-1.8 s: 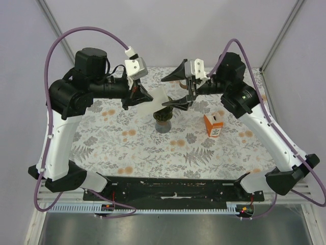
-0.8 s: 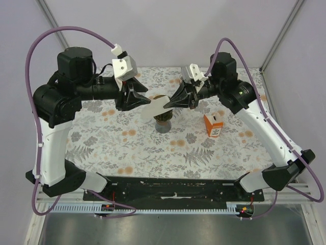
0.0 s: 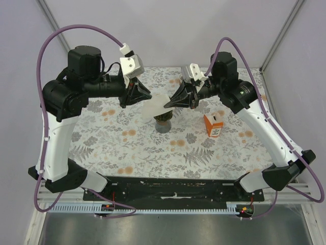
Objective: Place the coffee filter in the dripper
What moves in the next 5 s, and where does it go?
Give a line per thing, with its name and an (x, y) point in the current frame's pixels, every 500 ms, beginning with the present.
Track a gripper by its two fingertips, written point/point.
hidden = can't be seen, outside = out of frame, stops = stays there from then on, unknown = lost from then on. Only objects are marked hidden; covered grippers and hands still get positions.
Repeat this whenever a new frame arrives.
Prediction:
white paper coffee filter: (156, 106) (156, 106) (156, 106) (157, 106) (158, 105) (161, 104) (166, 102) (165, 101) (164, 102) (161, 105) (158, 107)
robot's left gripper: (151, 93)/(152, 96) (153, 93)/(154, 97) (153, 93)/(153, 93) (154, 97)/(154, 97) (154, 96)/(155, 100) (147, 85)/(151, 105) (154, 98)/(155, 110) (157, 104)/(157, 104) (156, 94)/(156, 111) (158, 98)/(158, 101) (158, 98)/(158, 98)
robot's right gripper: (164, 105)/(164, 105) (164, 105)/(164, 105) (165, 105)/(165, 105) (165, 105)/(165, 105) (165, 103)/(165, 103) (175, 104)/(175, 104) (175, 100)/(175, 100) (172, 103)/(171, 94) (166, 103)/(166, 103) (162, 109)/(162, 109) (162, 108)/(162, 108)

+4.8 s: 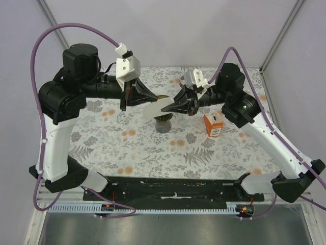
white paper coffee filter: (158, 107) (158, 106) (158, 105) (158, 106) (158, 106) (160, 106) (162, 106) (163, 105) stops
robot's left gripper: (158, 98)/(158, 98) (158, 99)/(158, 99) (156, 96)/(156, 96) (156, 94)/(156, 94) (158, 97)/(158, 97) (158, 100)/(158, 100) (159, 102)/(159, 105) (159, 101)/(159, 104) (159, 101)/(159, 104) (159, 102)/(159, 103) (160, 105)/(160, 105)
robot's right gripper: (162, 109)/(162, 109) (162, 108)/(162, 108) (162, 107)/(162, 107) (162, 108)/(162, 108) (162, 108)/(162, 108) (162, 107)/(162, 107) (162, 105)/(162, 105) (162, 103)/(162, 103) (162, 101)/(162, 101) stops

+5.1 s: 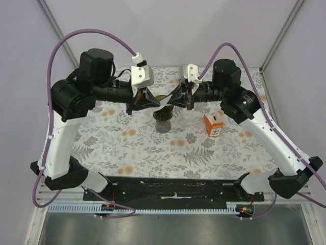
robot's left gripper: (160, 105)/(160, 105) (158, 98)/(158, 99) (151, 92)/(153, 104) (156, 95)/(156, 97) (157, 96)/(158, 101) (158, 98)/(159, 104) (158, 101)/(159, 104) (156, 98)/(156, 99) (155, 95)/(155, 95) (157, 98)/(157, 98) (159, 102)/(160, 105)

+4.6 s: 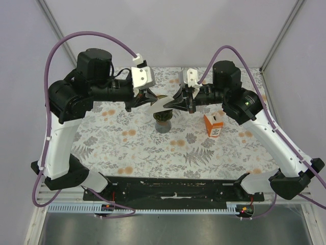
robot's left gripper: (157, 98)/(157, 99) (159, 103)/(159, 105) (159, 104)/(159, 105) (159, 103)/(160, 106) (160, 104)/(160, 107) (160, 105)/(160, 106) (156, 100)/(156, 100) (154, 97)/(154, 97) (154, 96)/(154, 96) (156, 98)/(156, 98) (157, 101)/(158, 104)

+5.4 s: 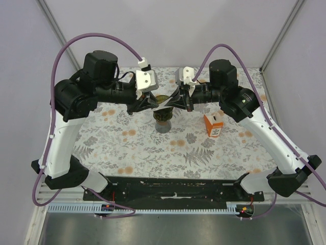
white paper coffee filter: (162, 105) (163, 105) (164, 105) (162, 104) (161, 103) (162, 102) (165, 100) (169, 97) (172, 96) (171, 97) (170, 99)
robot's left gripper: (158, 102)/(159, 105) (159, 103)/(160, 107) (160, 104)/(160, 107) (160, 104)/(160, 106) (158, 103)/(158, 103) (153, 87)/(156, 97) (150, 102)/(151, 112) (172, 105)/(173, 114) (166, 91)/(169, 100) stops
robot's right gripper: (163, 103)/(163, 103) (163, 103)/(163, 103) (163, 103)/(163, 103) (163, 101)/(163, 101) (163, 101)/(163, 101) (163, 102)/(163, 102) (174, 90)/(174, 90) (174, 93)/(174, 93) (174, 97)/(174, 97) (173, 99)/(173, 99) (173, 101)/(173, 101)

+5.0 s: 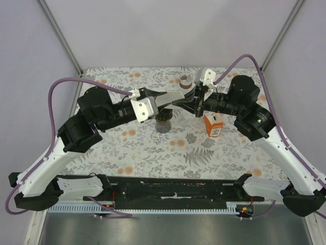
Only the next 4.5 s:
white paper coffee filter: (170, 99) (170, 100) (170, 101) (170, 102) (170, 104) (171, 112) (172, 117) stops
robot's left gripper: (168, 93)/(171, 102) (168, 93)/(171, 102) (168, 93)/(171, 101) (168, 93)/(171, 102) (167, 93)/(170, 101) (168, 96)/(171, 106) (165, 102)/(166, 116) (167, 114)/(167, 119) (169, 110)/(169, 112) (169, 110)/(169, 113)
robot's right gripper: (173, 101)/(173, 101) (172, 102)/(172, 102) (172, 104)/(172, 104) (172, 104)/(172, 104) (173, 105)/(173, 105) (174, 111)/(174, 111) (177, 117)/(177, 117) stops

